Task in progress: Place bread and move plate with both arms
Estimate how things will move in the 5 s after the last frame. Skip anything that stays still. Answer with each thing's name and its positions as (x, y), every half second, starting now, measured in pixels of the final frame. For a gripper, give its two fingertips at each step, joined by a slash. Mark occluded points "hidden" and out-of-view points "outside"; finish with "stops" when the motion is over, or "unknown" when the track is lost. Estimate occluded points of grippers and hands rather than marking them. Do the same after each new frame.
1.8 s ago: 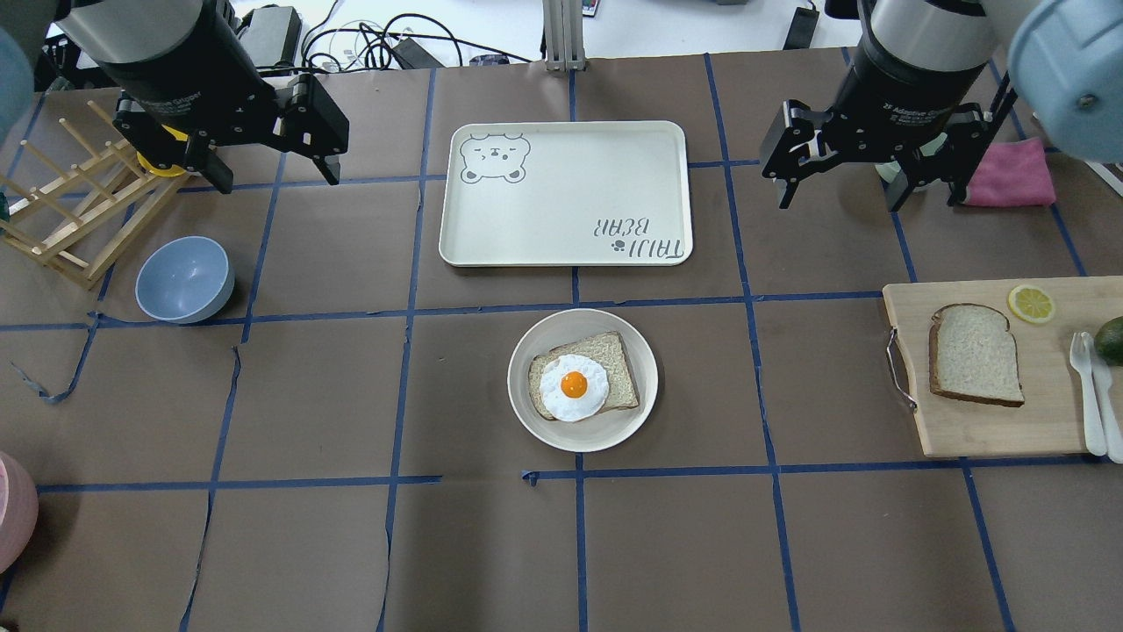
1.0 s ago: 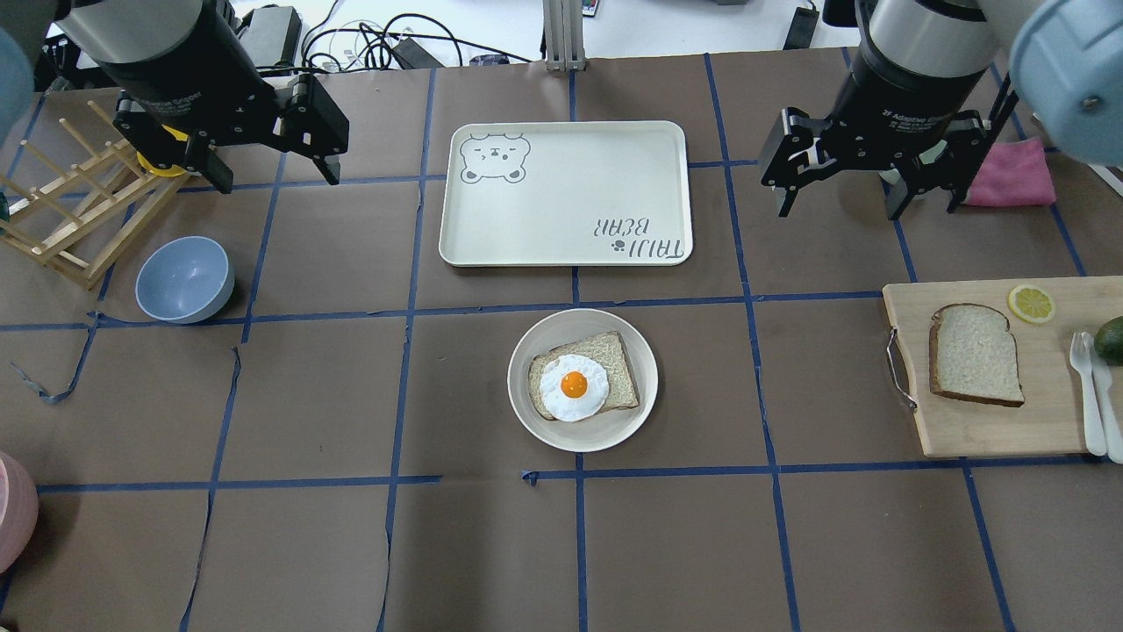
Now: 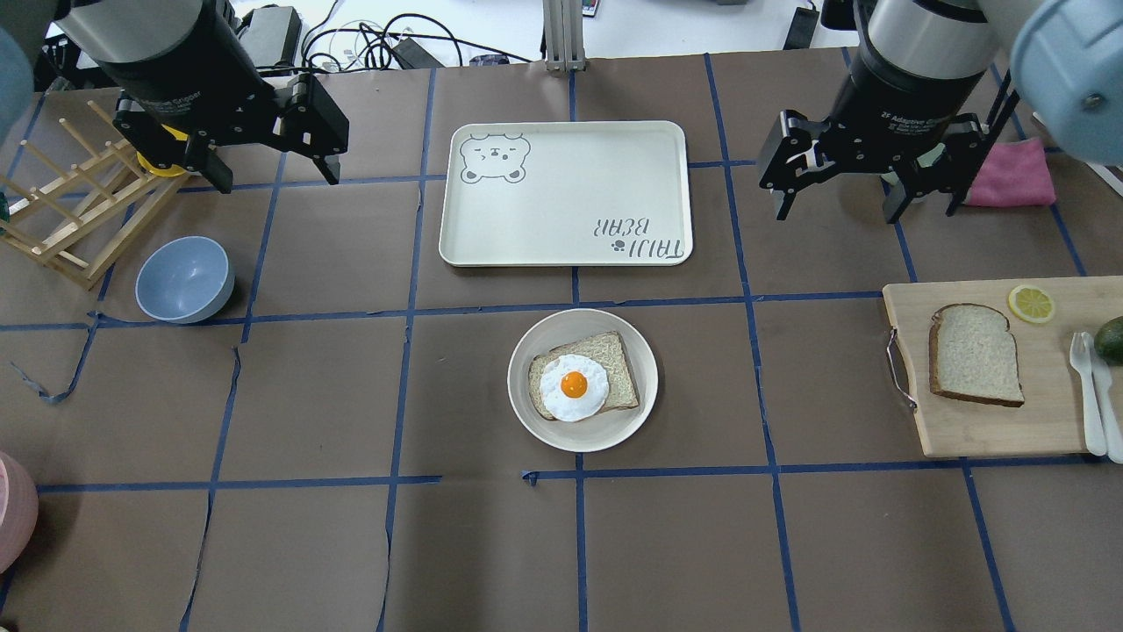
robot's right gripper: (784, 212)/(884, 216) (785, 213)/(885, 216) (790, 216)/(891, 218) (789, 216)/(890, 218) (790, 218)/(890, 220) (789, 223)/(886, 222) (847, 225)/(936, 230) (896, 255)/(979, 259) (918, 290)/(979, 298) (915, 302)/(972, 311) (918, 308)/(967, 317)

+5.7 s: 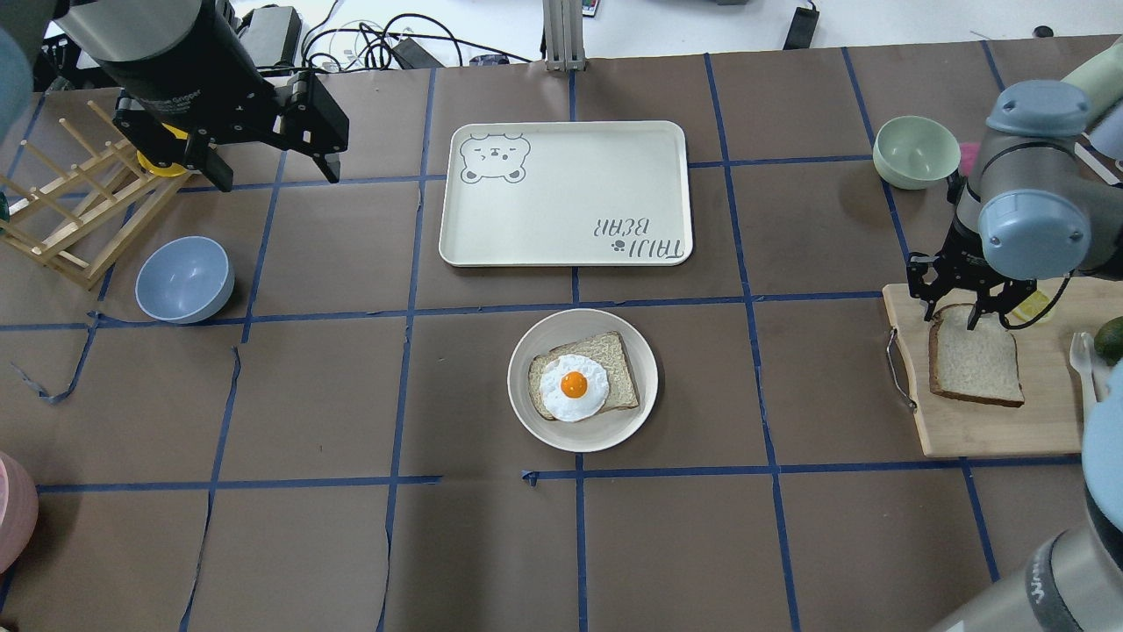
plain bread slice: (976, 355) (976, 355) (975, 353) (961, 334) (906, 305) (764, 316) (623, 364) (581, 375) (577, 372) (575, 366) (574, 363)
robot's right gripper: (929, 316)/(969, 324) (935, 320)/(957, 325) (945, 318)/(951, 320) (950, 302)/(957, 303) (909, 267)/(912, 267) (757, 269)/(760, 270) (616, 318)/(619, 320) (570, 338)/(573, 339) (565, 335)/(568, 336) (556, 321)/(560, 322) (542, 307)/(567, 317)

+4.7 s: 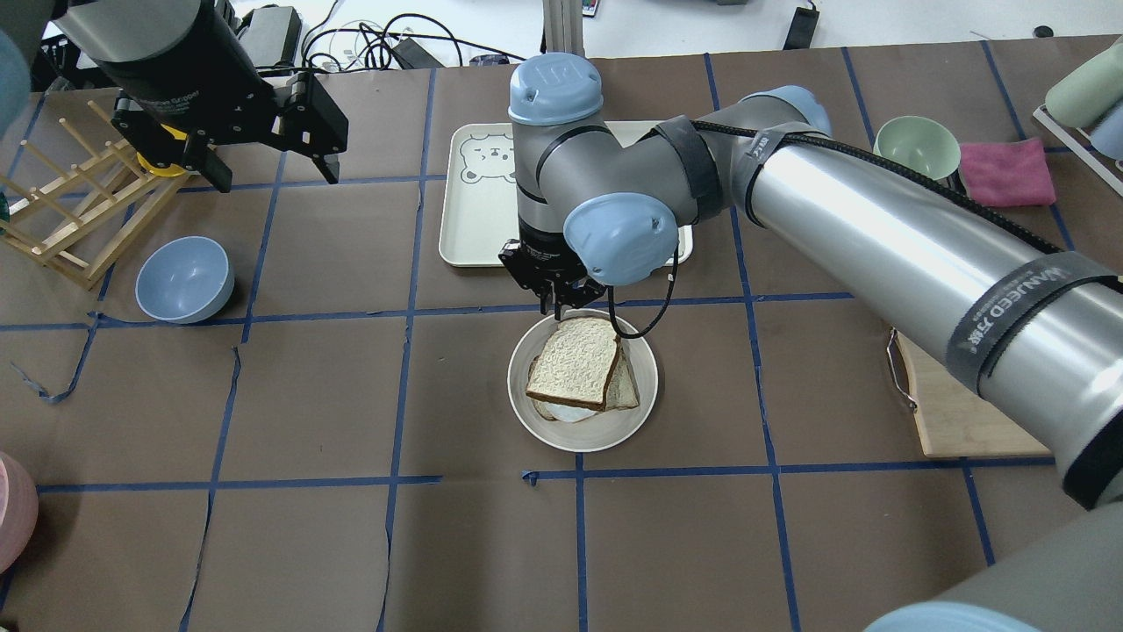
robot's left gripper: (233, 185)/(332, 175) (233, 185)/(332, 176) (233, 185)/(332, 176) (232, 186)/(331, 176) (231, 186)/(330, 177) (232, 186)/(331, 177) (242, 187)/(339, 178) (297, 218)/(382, 211) (399, 283)/(470, 279) (457, 358)/(519, 358) (475, 376)/(530, 376)
robot's right gripper: (551, 314)/(557, 316) (540, 292)/(585, 311) (588, 241)/(661, 263) (618, 229)/(700, 244) (643, 234)/(729, 237) (682, 220)/(769, 222) (701, 225)/(790, 224) (731, 216)/(820, 214) (747, 212)/(836, 210) stops

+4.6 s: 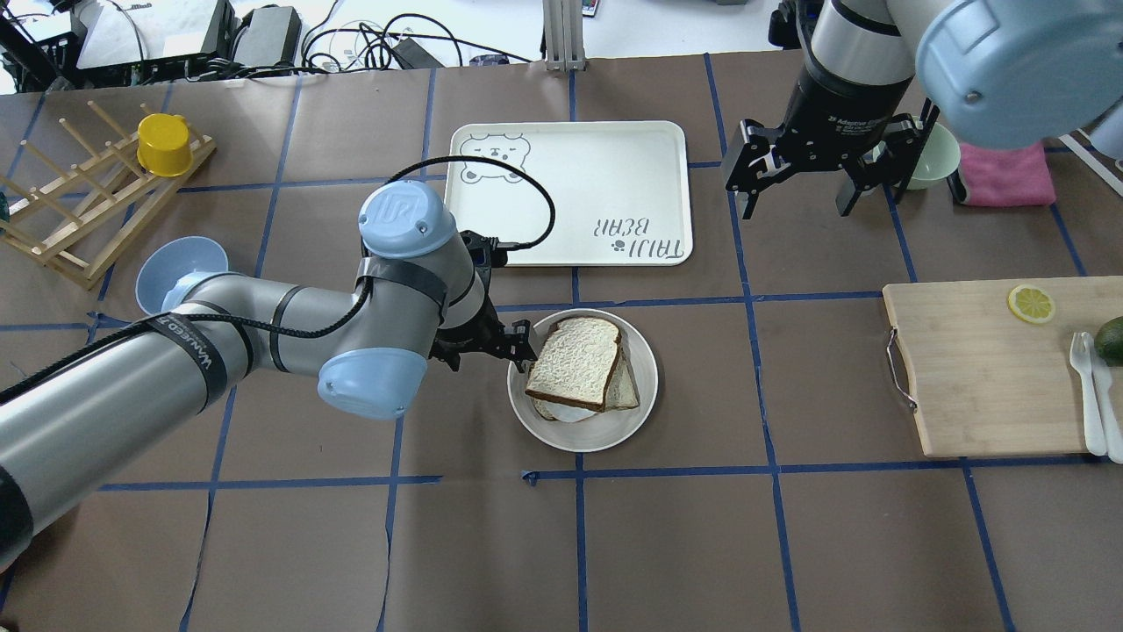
plain bread slice: (574, 363) (577, 360) (573, 357) (569, 353) (567, 328) (562, 273) (553, 185) (555, 153) (556, 160) stops
round white plate: (583, 379) (583, 379) (578, 376) (572, 372) (570, 348) (563, 295) (554, 205) (554, 170) (558, 176) stops
bread slice with fried egg: (583, 377) (583, 377) (578, 374) (572, 371) (569, 346) (562, 293) (555, 204) (555, 170) (558, 176) stops
robot's left gripper: (460, 363)/(521, 364) (477, 375)/(530, 376) (495, 374)/(519, 374) (504, 363)/(508, 363) (500, 335)/(503, 335) (496, 278)/(498, 278) (483, 203)/(486, 202) (492, 175)/(495, 174) (493, 185)/(499, 183) (465, 170)/(510, 156) (423, 165)/(492, 147)

